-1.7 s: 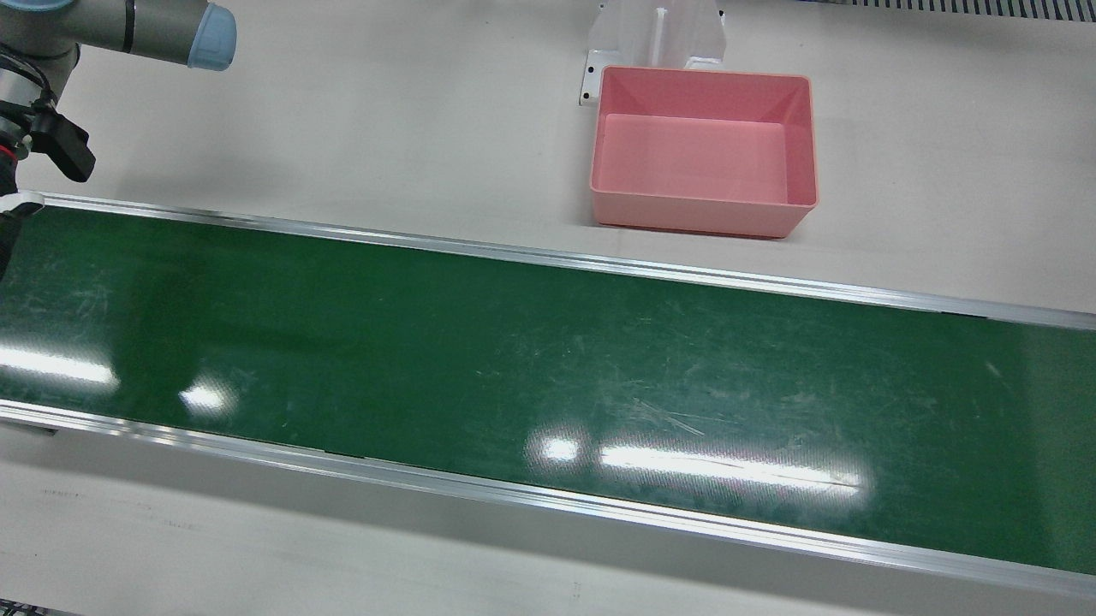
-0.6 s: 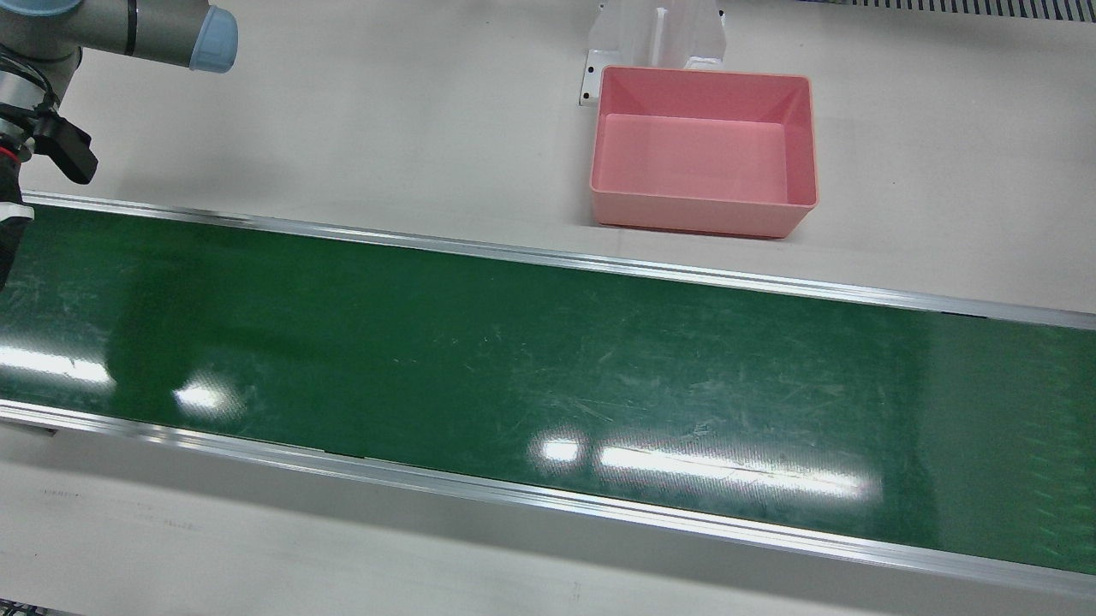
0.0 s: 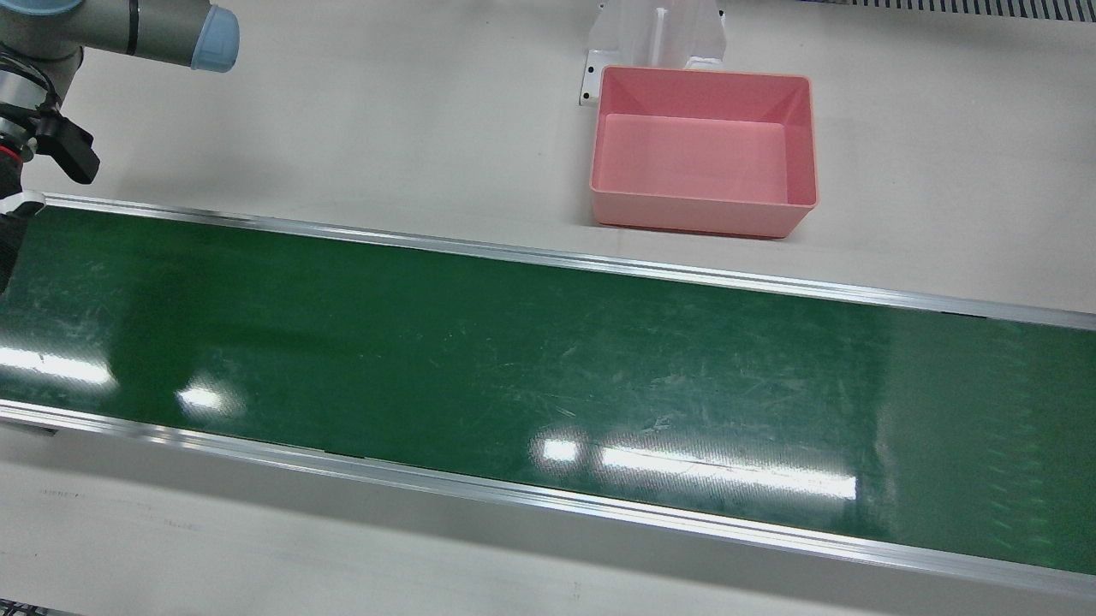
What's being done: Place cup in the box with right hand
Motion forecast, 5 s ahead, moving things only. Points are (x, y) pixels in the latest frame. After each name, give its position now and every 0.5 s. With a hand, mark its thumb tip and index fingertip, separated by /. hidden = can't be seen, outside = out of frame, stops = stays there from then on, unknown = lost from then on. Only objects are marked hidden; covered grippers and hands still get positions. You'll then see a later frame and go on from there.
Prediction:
blue plastic cup: hidden hidden hidden hidden hidden hidden hidden hidden (1091, 438) (1072, 431) (1046, 422)
white and black robot hand: (43, 198)/(0, 351) (44, 199)/(0, 352) (45, 200)/(0, 353) (46, 200)/(0, 354) (52, 203)/(0, 354) (51, 206)/(2, 353) (49, 208)/(3, 351) (46, 210)/(5, 349) (48, 210)/(5, 354) (53, 231)/(5, 361) (61, 261)/(4, 368)

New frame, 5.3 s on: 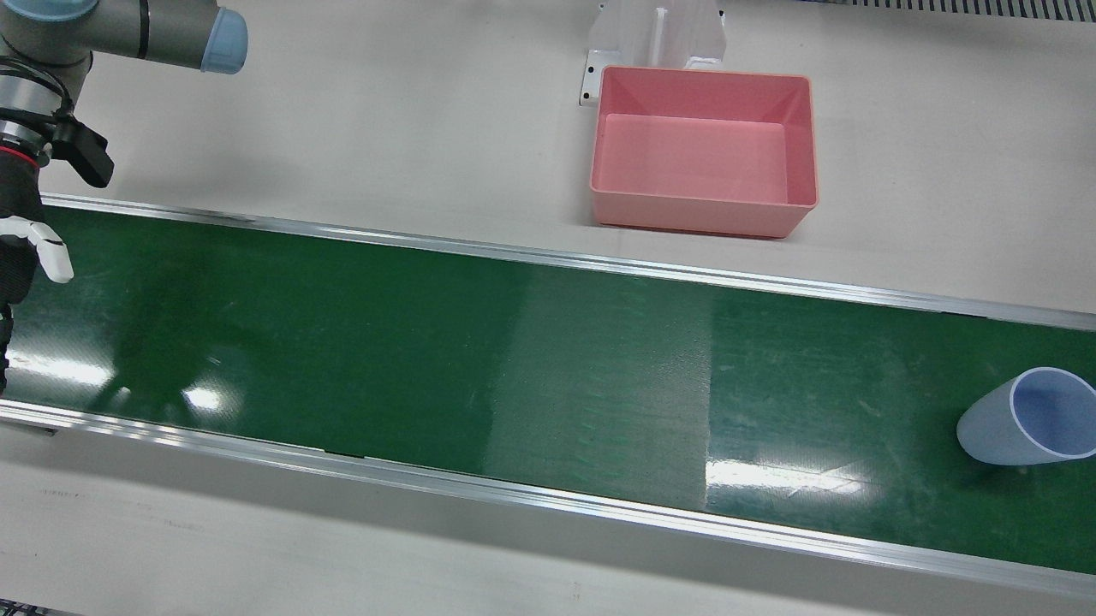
blue plastic cup: (1029, 416) (996, 412) (963, 408) (918, 401) (871, 394) (825, 388) (782, 382) (742, 376) (702, 370) (656, 364) (609, 358)
white and black robot hand: (65, 279)/(3, 373) (66, 249)/(6, 375) (67, 220)/(8, 376) (58, 217)/(5, 378) (48, 217)/(1, 379) (48, 215)/(0, 380) (56, 213)/(1, 380) (73, 215)/(7, 378) (91, 217)/(13, 377) (151, 219)/(70, 384) (215, 222)/(132, 392)

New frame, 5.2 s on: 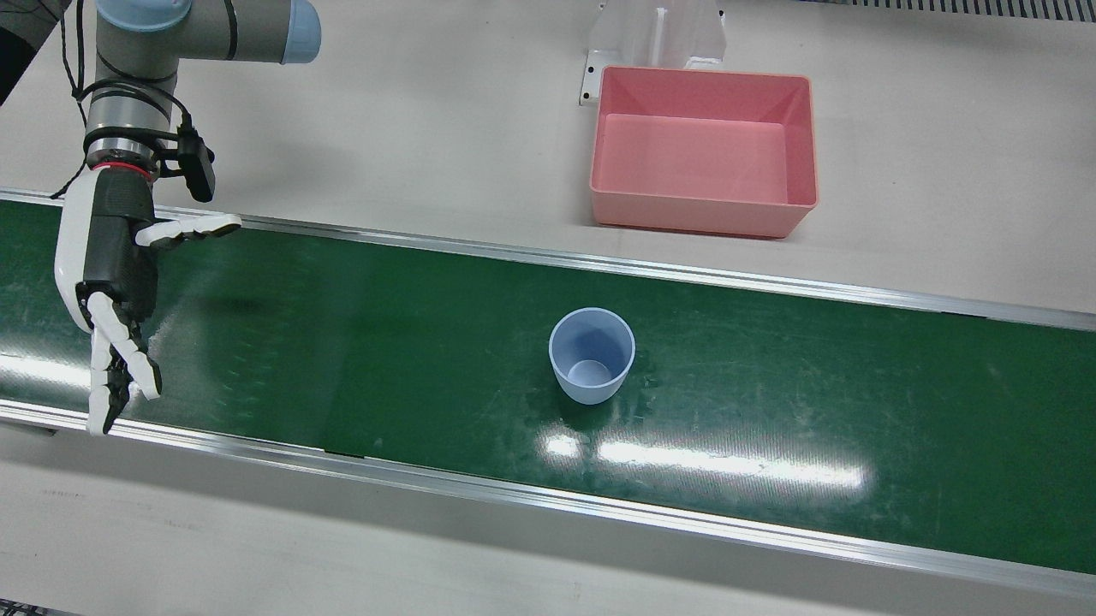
blue plastic cup: (591, 356) (558, 351) (526, 346) (487, 341) (443, 336) (402, 330) (361, 325) (329, 321) (300, 318) (292, 298) (292, 271)
white and black robot hand: (240, 222)/(156, 395) (245, 248)/(167, 395) (251, 274)/(179, 394) (260, 258)/(177, 392) (278, 228)/(185, 392) (299, 229)/(212, 397) (319, 231)/(240, 401) (326, 230)/(250, 401) (329, 236)/(255, 402) (334, 231)/(278, 372) (339, 219)/(308, 329)

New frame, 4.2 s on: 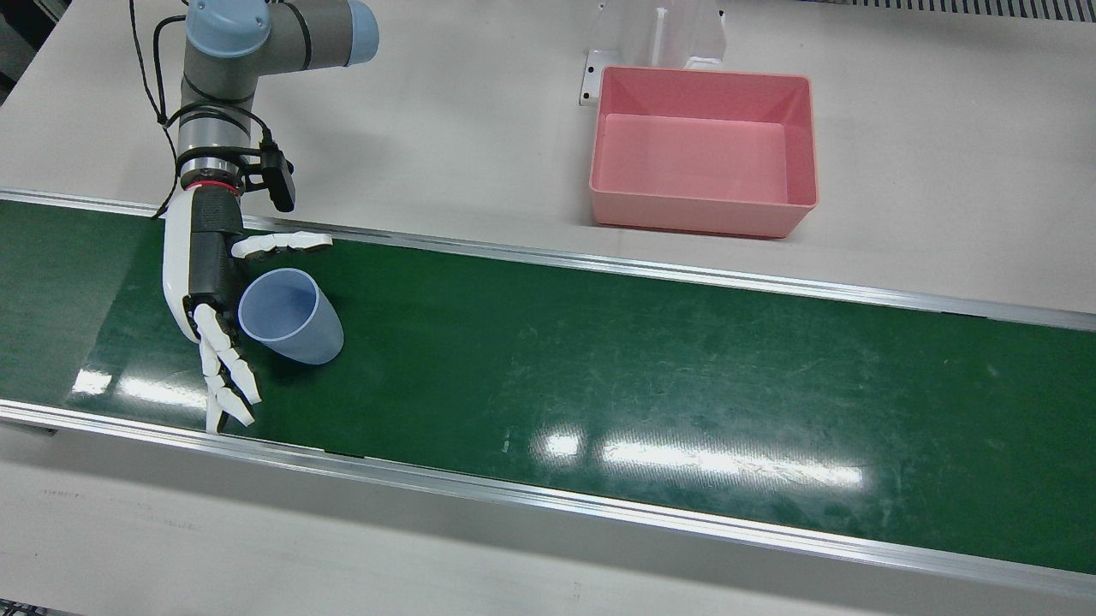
blue plastic cup: (291, 317) (292, 290) (292, 263) (371, 207) (540, 117) (645, 63) (647, 68) (649, 75) (648, 112) (647, 150) (646, 185)
white and black robot hand: (331, 240)/(257, 402) (335, 227)/(287, 359) (340, 215)/(318, 316) (417, 166)/(417, 251) (578, 73)/(598, 160) (676, 16)/(708, 108) (673, 16)/(704, 117) (659, 20)/(685, 129) (508, 55)/(486, 182) (357, 89)/(286, 235) (202, 129)/(94, 287)

